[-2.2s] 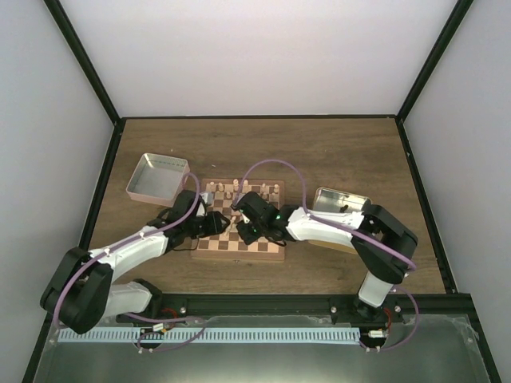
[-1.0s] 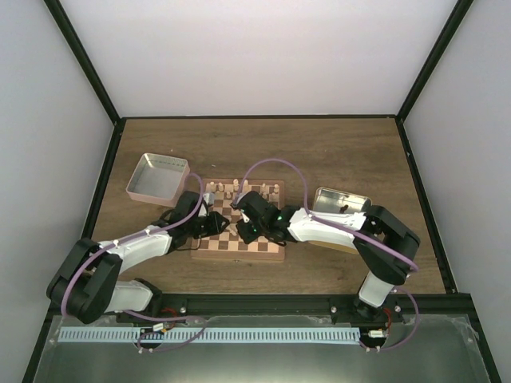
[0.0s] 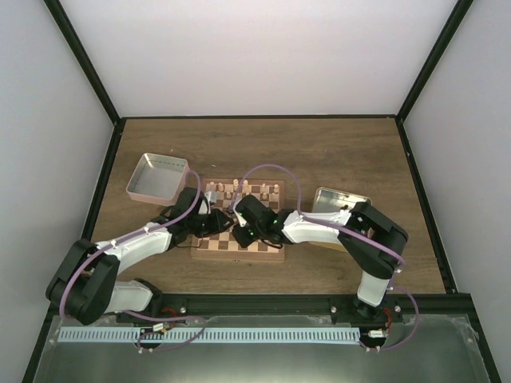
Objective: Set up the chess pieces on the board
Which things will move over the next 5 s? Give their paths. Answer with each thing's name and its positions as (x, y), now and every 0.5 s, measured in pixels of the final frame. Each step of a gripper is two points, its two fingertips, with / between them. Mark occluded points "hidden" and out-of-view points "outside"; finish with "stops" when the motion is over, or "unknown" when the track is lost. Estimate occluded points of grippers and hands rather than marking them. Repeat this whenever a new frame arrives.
light wooden chess piece: hidden hidden (235, 223) (238, 218) (238, 212) (239, 205) (239, 186) (237, 182) (237, 173) hidden hidden
robot's left gripper: (230, 223)/(233, 222) (225, 222)/(231, 220) (221, 218)/(232, 216) (231, 219)/(238, 217) (237, 218)/(240, 217) (236, 199)/(237, 198) (236, 180)/(236, 177) (237, 178)/(237, 176) (232, 184)/(235, 176) (191, 174)/(207, 170) (183, 175)/(202, 173)
robot's right gripper: (233, 234)/(236, 232) (240, 237)/(243, 235) (236, 233)/(239, 231) (235, 228)/(238, 226) (233, 227)/(239, 222) (245, 198)/(256, 196) (244, 192)/(247, 194) (240, 183)/(241, 185) (242, 177)/(243, 178) (251, 176)/(254, 176) (258, 187)/(260, 186)

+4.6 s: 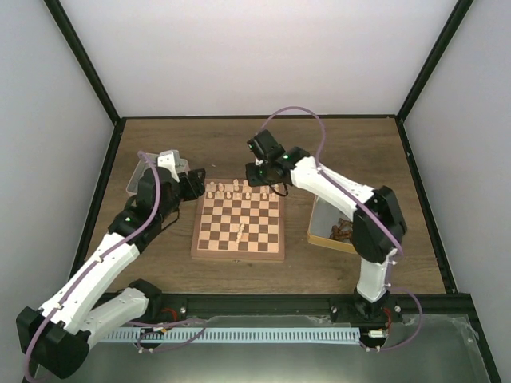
robot's left gripper: (186, 173)/(204, 170) (183, 176)/(202, 174) (184, 179)/(203, 177) (184, 179)/(204, 177) (185, 180)/(204, 179) (185, 181)/(204, 179) (185, 181)/(204, 179) (186, 181)/(205, 179) (182, 180)/(201, 177) (173, 179)/(192, 175) (174, 180)/(193, 175)
robot's right gripper: (252, 177)/(255, 177) (256, 187)/(259, 186) (255, 187)/(258, 187) (255, 187)/(260, 186) (255, 186)/(259, 185) (253, 182)/(256, 181) (253, 182)/(256, 181) (252, 183)/(259, 182) (238, 199)/(249, 197) (238, 226)/(248, 226) (238, 227)/(245, 227)

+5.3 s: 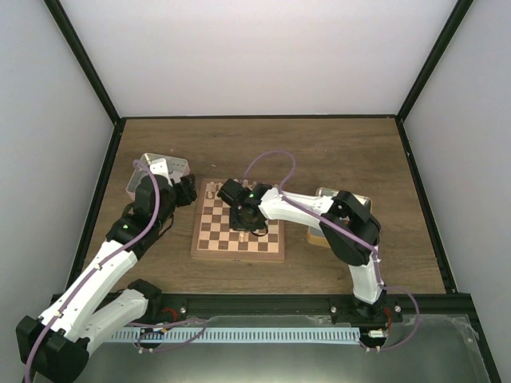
light wooden chess piece: (242, 234) (239, 213) (230, 190) (229, 186) (230, 187) (229, 187) (224, 187) hidden (215, 231) stops
robot's left gripper: (174, 179)/(193, 175) (195, 187)/(212, 187) (220, 197)/(230, 200) (225, 195)/(232, 195) (226, 189)/(230, 190) (224, 190)/(226, 190) (222, 196)/(224, 196) (213, 227)/(215, 227) (211, 226)/(221, 228) (213, 231)/(219, 232) (215, 227)/(218, 228)
robot's right gripper: (240, 225)/(244, 225) (240, 203)/(243, 205) (234, 180)/(236, 183) (234, 176)/(235, 179) (233, 177)/(235, 180) (234, 177)/(235, 180) (261, 180)/(263, 182) (282, 196)/(285, 198) stops

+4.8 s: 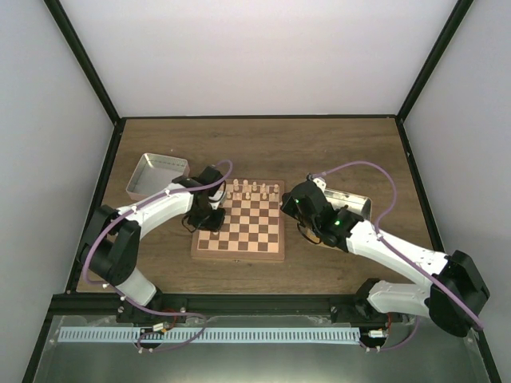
robot's left gripper: (213, 228)/(218, 229) (225, 221)/(228, 221) (253, 201)/(255, 202) (255, 196)/(258, 197) (254, 194)/(257, 196) (253, 193)/(259, 196) (253, 197)/(256, 198) (252, 195)/(257, 198) (251, 195)/(257, 197) (247, 181)/(256, 184) (250, 184)/(263, 194)
robot's right gripper: (284, 196)/(287, 198) (292, 196)/(295, 198) (302, 197)/(305, 199) (305, 198)/(308, 200) (305, 199)/(308, 201) (304, 200)/(307, 202) (304, 201)/(307, 203) (304, 201)/(307, 203) (304, 201)/(307, 203) (282, 190)/(286, 191) (265, 176)/(268, 177)

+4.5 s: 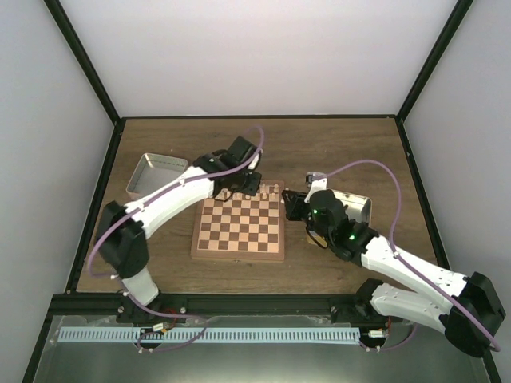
light wooden chess piece: hidden hidden hidden (261, 189) (254, 185) (246, 197) (245, 204) (245, 206) (245, 206) (235, 188) hidden
robot's left gripper: (247, 181)/(256, 184) (248, 183)/(262, 193) (260, 188)/(266, 193) (259, 187)/(265, 193) (256, 187)/(259, 190) (246, 200)/(248, 204) (248, 208)/(249, 212) (247, 210)/(248, 215) (246, 208)/(248, 216) (194, 169)/(223, 190) (147, 169)/(185, 173)
robot's right gripper: (284, 192)/(287, 192) (267, 175)/(270, 176) (262, 180)/(265, 181) (260, 180)/(262, 181) (253, 181)/(261, 184) (243, 188)/(252, 188) (242, 200)/(247, 199) (244, 203)/(249, 202) (248, 204)/(249, 204) (238, 186)/(241, 185) (222, 177)/(224, 176)

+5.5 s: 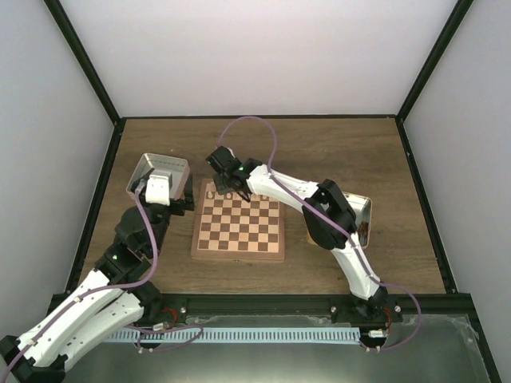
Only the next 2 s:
robot's left gripper: (155, 169)/(192, 175) (156, 169)/(193, 176) (157, 169)/(194, 175) (164, 164)/(199, 164) (174, 187)/(202, 188)
robot's right gripper: (225, 182)/(228, 181) (226, 185)/(229, 184) (222, 181)/(228, 179) (228, 173)/(238, 171) (284, 178)/(305, 178)

